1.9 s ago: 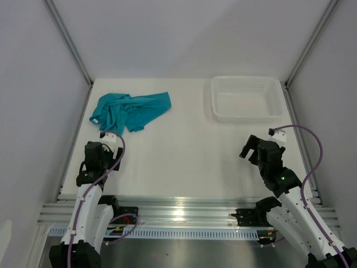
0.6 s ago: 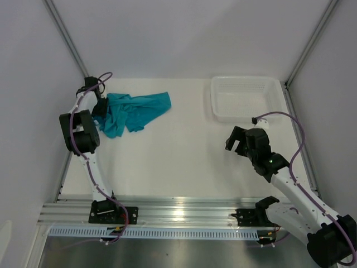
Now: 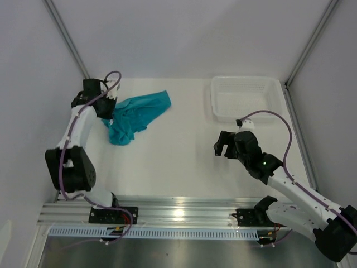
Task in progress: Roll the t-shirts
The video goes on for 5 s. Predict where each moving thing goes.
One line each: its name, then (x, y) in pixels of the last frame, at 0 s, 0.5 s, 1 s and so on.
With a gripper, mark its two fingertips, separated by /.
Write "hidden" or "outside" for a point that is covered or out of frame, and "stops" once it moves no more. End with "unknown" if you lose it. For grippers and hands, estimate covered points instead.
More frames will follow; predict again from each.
teal t-shirt: (134, 116) (150, 135) (152, 140) (153, 144) (147, 148) (147, 149) (147, 148) (147, 147) (147, 146) (148, 146) (161, 139)
robot's left gripper: (113, 116)/(113, 116) (141, 115)/(141, 115) (150, 105)/(150, 105) (127, 93)/(127, 93) (105, 113)/(122, 118) (120, 144)/(127, 159) (128, 141)/(130, 156) (129, 143)/(128, 160) (131, 148)/(129, 162) (129, 152)/(129, 152) (101, 123)/(101, 123)
robot's right gripper: (215, 145)/(232, 147) (209, 147)/(225, 148) (201, 146)/(217, 145) (196, 150)/(210, 148) (179, 163)/(191, 159) (178, 167)/(182, 165) (181, 166)/(181, 166) (183, 164)/(183, 164) (183, 163)/(183, 163) (188, 159)/(188, 159) (221, 132)/(221, 132)

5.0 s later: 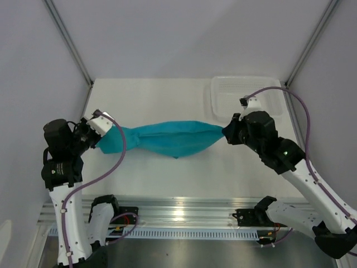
teal t-shirt: (162, 138) (160, 116) (144, 72) (149, 98) (155, 128) (157, 138) (158, 140) (158, 140) (158, 138) (156, 133) (155, 132)
robot's left gripper: (101, 123)/(101, 123) (96, 86)/(96, 86) (82, 61)/(82, 61) (102, 129)/(102, 129) (104, 159)/(104, 159) (104, 163)/(108, 171) (94, 152)/(104, 162) (98, 136)/(108, 141) (118, 142)/(125, 147) (116, 119)/(124, 123) (102, 145)/(111, 155)
robot's right gripper: (224, 130)/(224, 130) (225, 78)/(225, 78) (230, 44)/(230, 44) (214, 136)/(214, 136) (212, 169)/(212, 169) (206, 177)/(215, 178) (217, 160)/(218, 160) (199, 130)/(199, 130) (201, 132)/(201, 132) (196, 120)/(196, 120) (203, 135)/(207, 135)

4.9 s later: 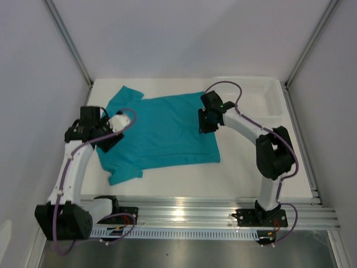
teal t-shirt: (155, 132) (155, 132) (153, 132) (150, 127) (148, 123) stops
robot's left gripper: (103, 136)/(112, 146) (94, 151)/(106, 154) (95, 152)/(105, 154) (98, 138)/(98, 138) (83, 128)/(95, 133) (104, 167)/(107, 179) (103, 160)/(105, 169) (104, 161)/(104, 161) stops
robot's right gripper: (200, 133)/(205, 132) (213, 152)/(220, 153) (214, 155)/(217, 155) (208, 153)/(208, 153) (205, 151)/(211, 152) (208, 155)/(214, 156) (207, 158)/(213, 158) (204, 156)/(211, 157) (202, 158)/(209, 159) (213, 160)/(220, 161) (202, 159)/(209, 159)

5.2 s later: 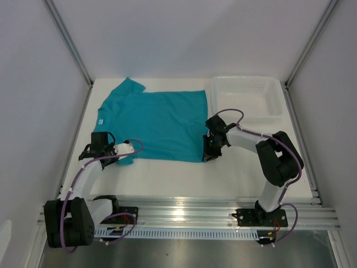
teal t-shirt: (148, 124) (152, 119) (153, 116) stops
robot's left gripper: (105, 159)/(105, 159) (101, 138)/(101, 138) (102, 126)/(102, 126) (101, 120)/(101, 120) (102, 116)/(102, 116) (99, 109)/(105, 115) (82, 127)/(92, 130) (88, 135)/(98, 136) (94, 138)/(96, 138) (93, 138)/(97, 139) (90, 135)/(97, 135)
robot's right gripper: (203, 160)/(204, 161) (205, 152)/(205, 152) (202, 139)/(202, 139) (201, 133)/(201, 133) (200, 131)/(200, 131) (198, 130)/(202, 131) (203, 129)/(204, 129) (188, 131)/(188, 131) (188, 131)/(188, 131) (186, 122)/(187, 122) (192, 121)/(196, 122)

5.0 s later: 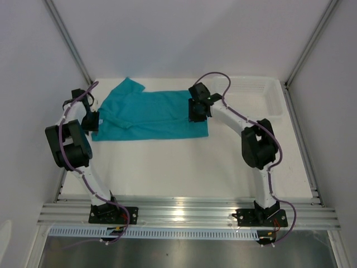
teal t-shirt: (151, 114) (151, 114) (151, 114) (151, 117) (152, 132) (153, 143) stops
white plastic basket: (247, 99) (247, 98) (247, 98) (247, 98) (242, 102) (239, 104) (239, 100) (237, 92) stops
robot's left gripper: (90, 135)/(96, 135) (91, 138)/(99, 138) (97, 139)/(98, 139) (97, 142)/(97, 142) (97, 169)/(97, 169) (92, 164)/(92, 164) (90, 163)/(90, 163) (90, 163)/(90, 163) (83, 162)/(94, 163) (98, 153)/(101, 154) (106, 155)/(110, 156)
robot's right gripper: (191, 121)/(195, 121) (202, 133)/(209, 135) (202, 133)/(205, 134) (206, 140)/(206, 140) (214, 162)/(214, 162) (209, 161)/(216, 162) (206, 142)/(212, 144) (205, 113)/(210, 116) (203, 123)/(208, 124) (195, 149)/(197, 149) (198, 161)/(200, 161)

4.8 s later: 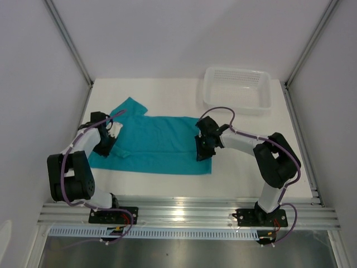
robot's left gripper: (103, 155)/(106, 157) (108, 152)/(112, 154) (110, 149)/(115, 151) (112, 141)/(117, 143) (112, 136)/(118, 138) (113, 149)/(116, 151) (117, 146)/(121, 148) (118, 136)/(123, 139) (117, 131)/(123, 133) (122, 143)/(126, 145) (125, 139)/(129, 141)

